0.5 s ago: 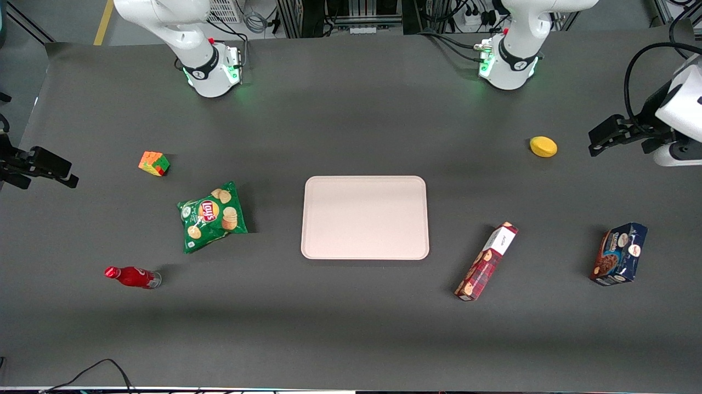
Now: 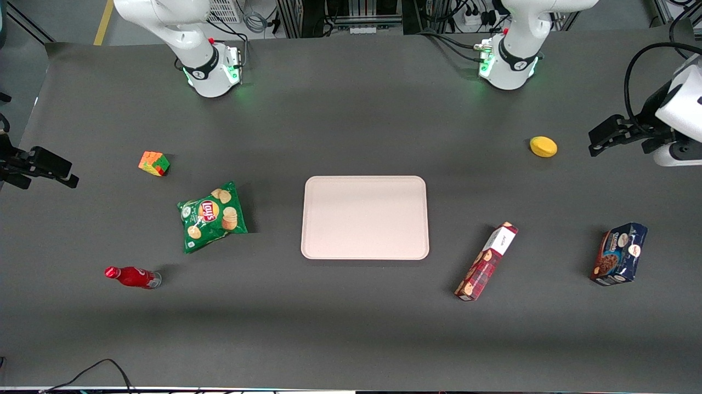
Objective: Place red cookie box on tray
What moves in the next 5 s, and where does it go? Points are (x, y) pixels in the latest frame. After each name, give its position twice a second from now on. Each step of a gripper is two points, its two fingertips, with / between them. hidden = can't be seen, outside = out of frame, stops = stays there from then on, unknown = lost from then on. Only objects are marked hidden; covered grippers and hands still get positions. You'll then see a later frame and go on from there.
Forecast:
red cookie box: (487, 260) (487, 260) (487, 260) (487, 260) (487, 260) (487, 260) (484, 260) (487, 259) (497, 251) (464, 233) (430, 214)
gripper: (592, 153)/(640, 150) (574, 172)/(621, 178) (536, 218)/(575, 230) (502, 238)/(534, 252) (480, 247)/(510, 261) (474, 250)/(499, 262) (474, 254)/(488, 260) (482, 256)/(489, 259) (505, 249)/(513, 252) (477, 218)/(487, 219) (419, 209)/(427, 208)

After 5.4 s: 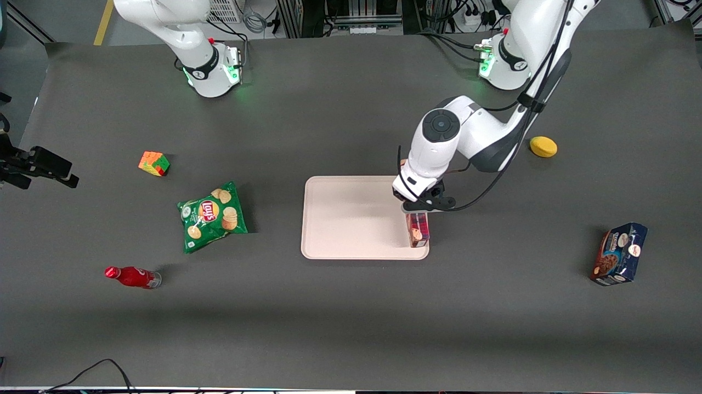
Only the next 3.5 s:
gripper: (409, 202)/(416, 202) (404, 203)/(412, 203) (405, 207)/(412, 207) (403, 210)/(413, 209) (400, 216)/(431, 214) (420, 215)/(456, 212) (514, 198)/(557, 198) (596, 138)/(647, 135)

